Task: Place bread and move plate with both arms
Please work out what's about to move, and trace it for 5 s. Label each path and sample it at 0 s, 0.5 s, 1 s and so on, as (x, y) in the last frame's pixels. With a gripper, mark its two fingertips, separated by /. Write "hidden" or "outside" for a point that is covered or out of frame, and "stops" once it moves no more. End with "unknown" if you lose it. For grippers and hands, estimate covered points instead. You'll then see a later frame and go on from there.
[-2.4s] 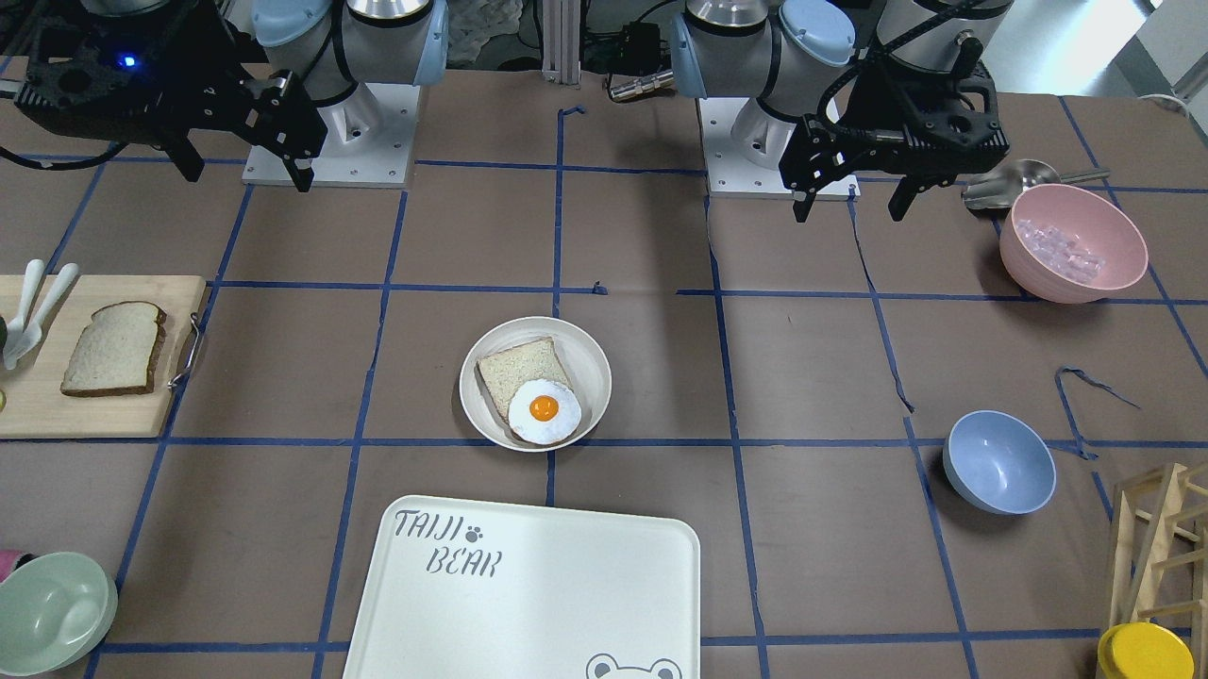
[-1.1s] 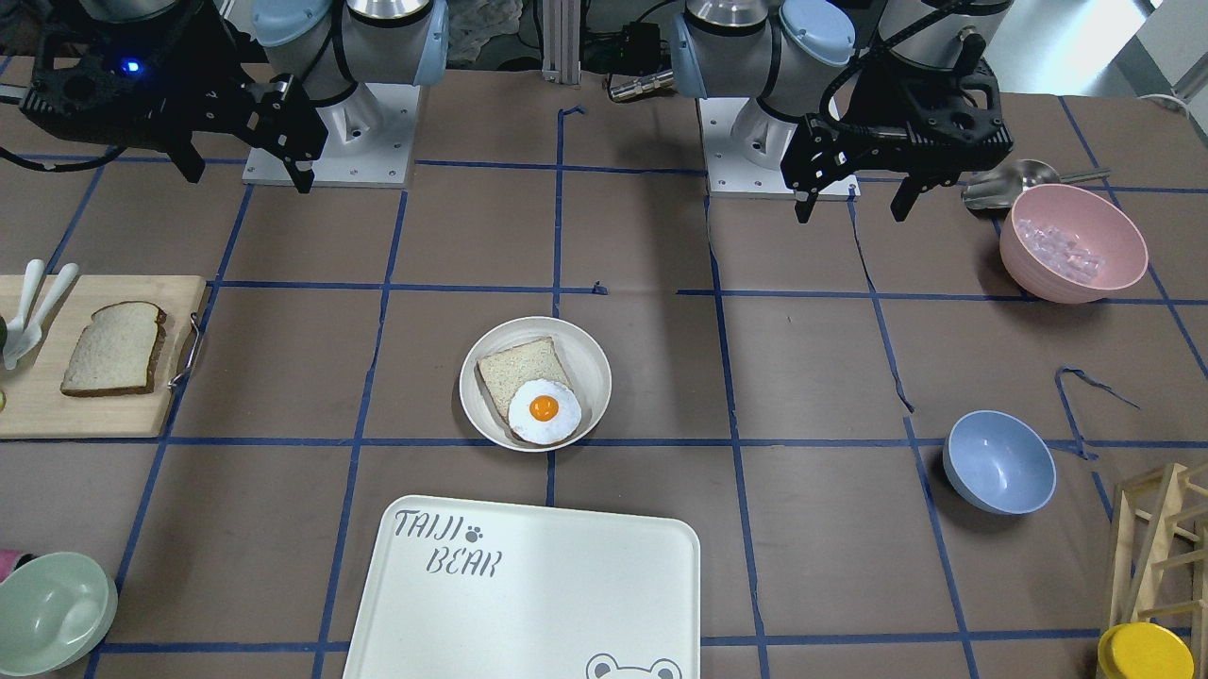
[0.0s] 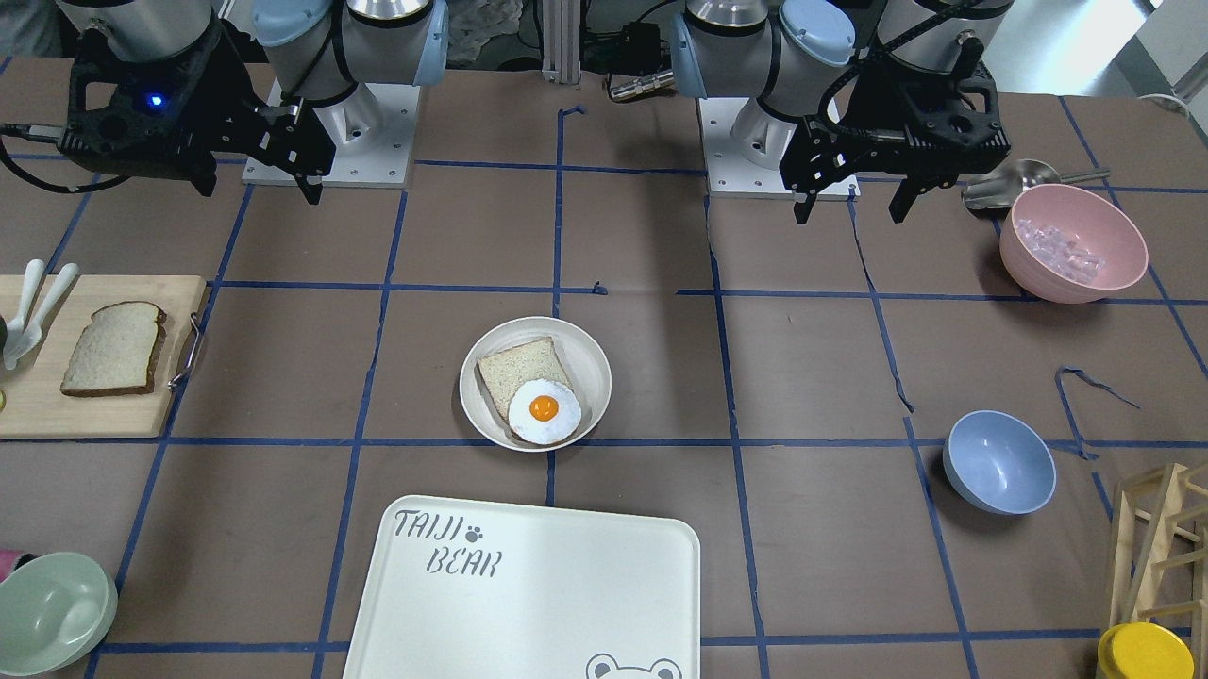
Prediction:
robot's right gripper: (313, 196)/(216, 189) (276, 202)/(175, 188) (195, 240)/(93, 220) (155, 330)/(67, 321) (162, 353)/(86, 348) (166, 351)/(114, 349) (166, 349)/(122, 346) (156, 347)/(133, 347) (148, 347)/(138, 346) stops

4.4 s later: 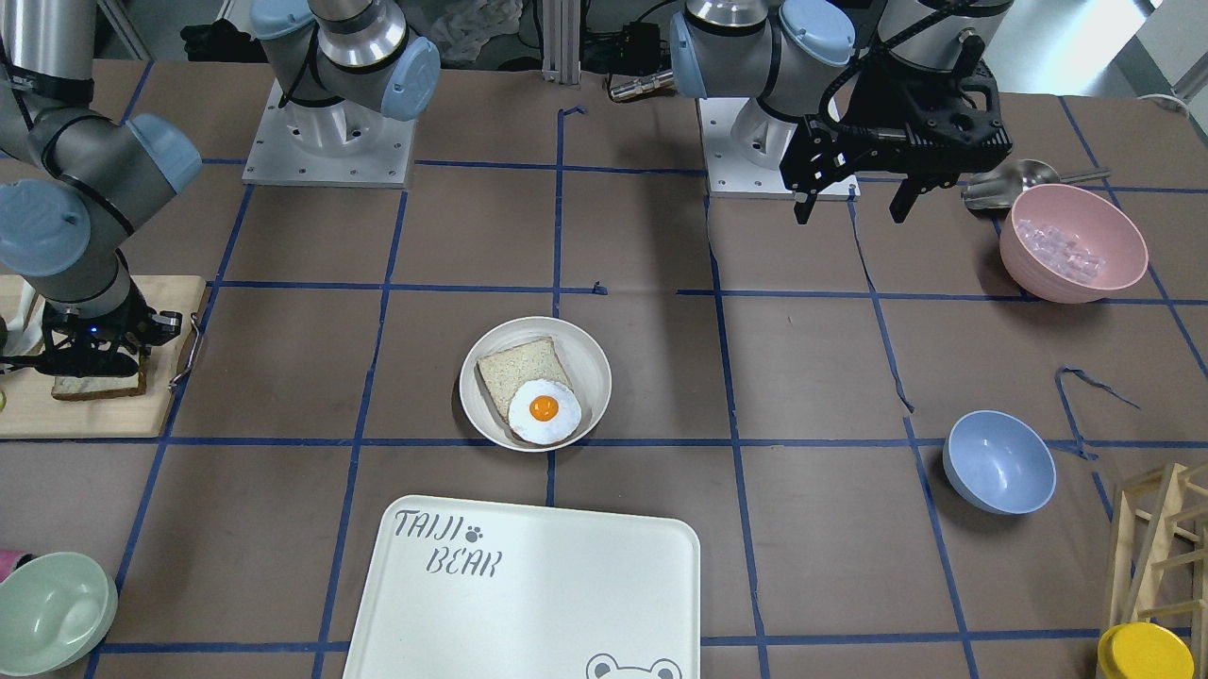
dark-crusted bread slice: (104, 355) (97, 360) (116, 365) (196, 369) (277, 373) (360, 377) (447, 382) (521, 387) (525, 389) stops
robot's right gripper: (147, 348)/(137, 348) (142, 349)/(139, 349) (121, 349)/(117, 349) (116, 348)/(112, 348) (217, 337)/(213, 337) (456, 341)/(452, 341) (553, 348)/(550, 348) (552, 360)/(547, 359) (586, 358)/(537, 356) (509, 337)/(428, 336) (352, 258)/(253, 258)

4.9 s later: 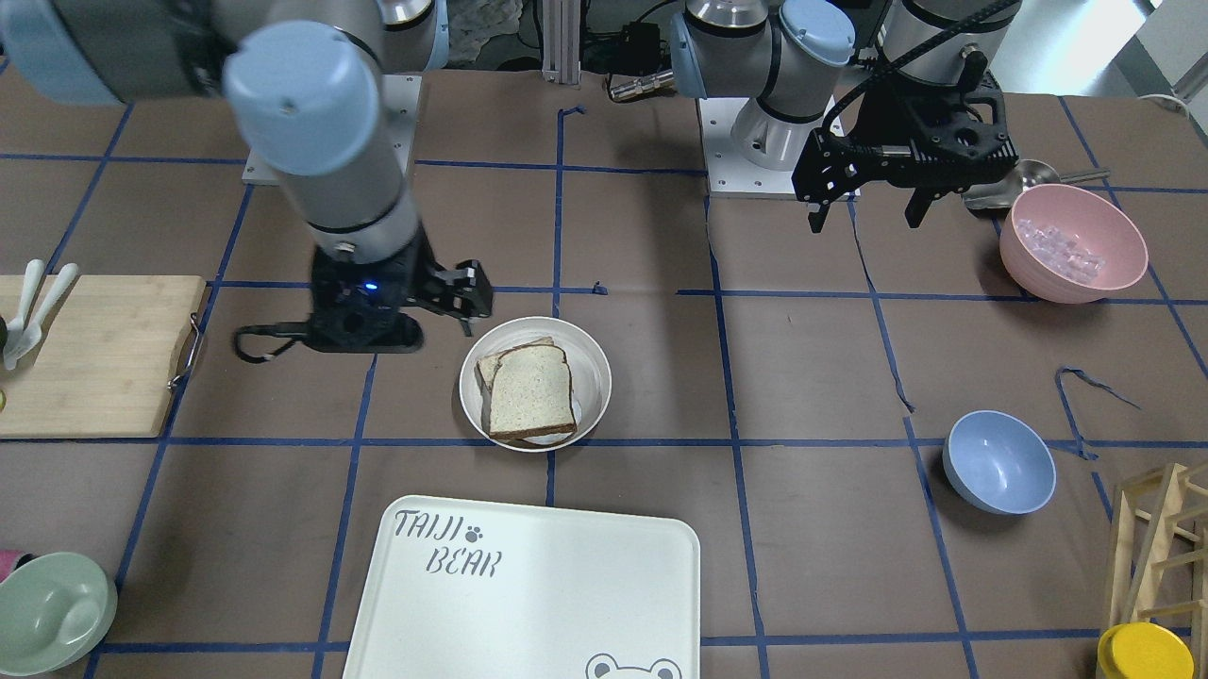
dark-crusted bread slice: (530, 392) (530, 392) (530, 392) (530, 392) (530, 392) (530, 398) (529, 404) (525, 405) (521, 404) (535, 445) (538, 494)
round white plate: (536, 383) (536, 383) (536, 383) (536, 383) (536, 383) (533, 388) (529, 393) (528, 393) (528, 390) (546, 431) (546, 480)
pale bread slice: (525, 377) (525, 377) (525, 377) (525, 377) (525, 377) (521, 381) (518, 385) (518, 383) (519, 379) (534, 419) (533, 467)
robot's left gripper: (903, 229)/(815, 235) (878, 280)/(796, 286) (783, 369)/(708, 373) (699, 408)/(631, 408) (651, 401)/(589, 401) (639, 394)/(594, 394) (613, 384)/(598, 385) (593, 369)/(590, 370) (609, 379)/(607, 379) (635, 417)/(632, 416) (640, 504)/(637, 503)
robot's right gripper: (383, 281)/(288, 282) (300, 241)/(199, 238) (289, 251)/(186, 249) stops

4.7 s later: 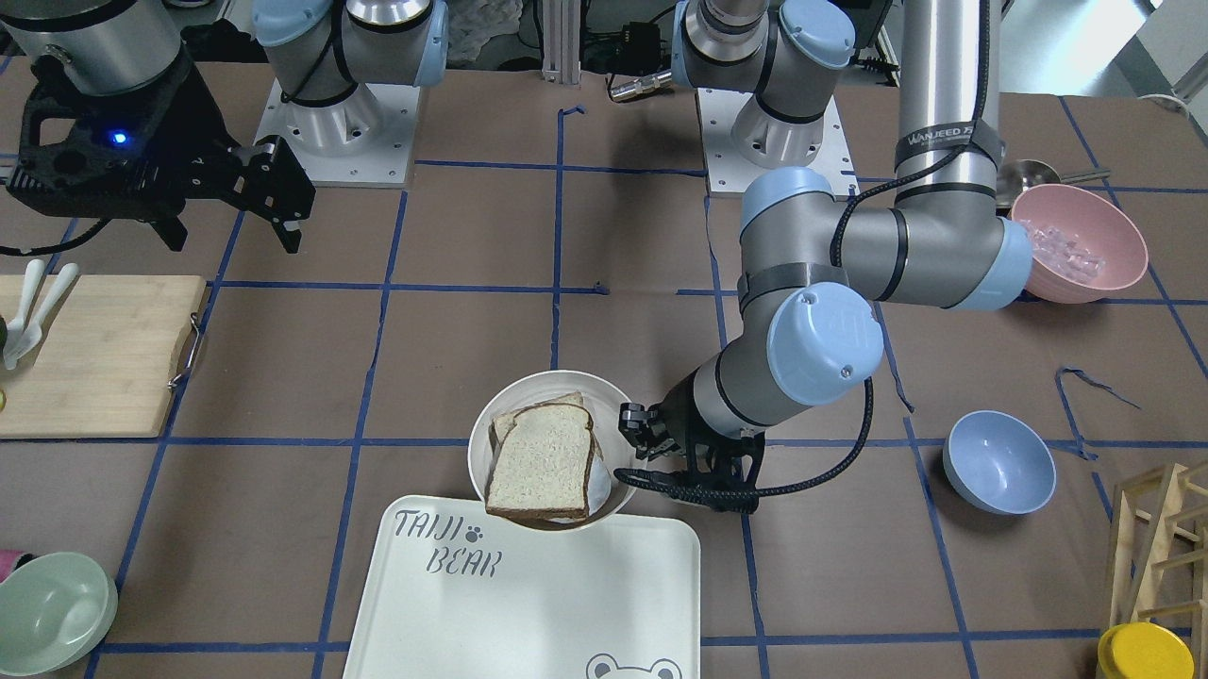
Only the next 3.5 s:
dark-crusted bread slice: (542, 462) (535, 518) (528, 574) (523, 622) stops
round white plate: (553, 449) (541, 503) (529, 557) (519, 604) stops
pale bread slice: (540, 436) (528, 491) (516, 545) (506, 592) stops
robot's left gripper: (643, 450)/(641, 450) (631, 548)/(628, 548) (618, 599)/(615, 599) (610, 602)/(602, 601) (687, 604)/(615, 591) (814, 517)/(722, 511) (887, 397)/(792, 399) (900, 316)/(811, 322)

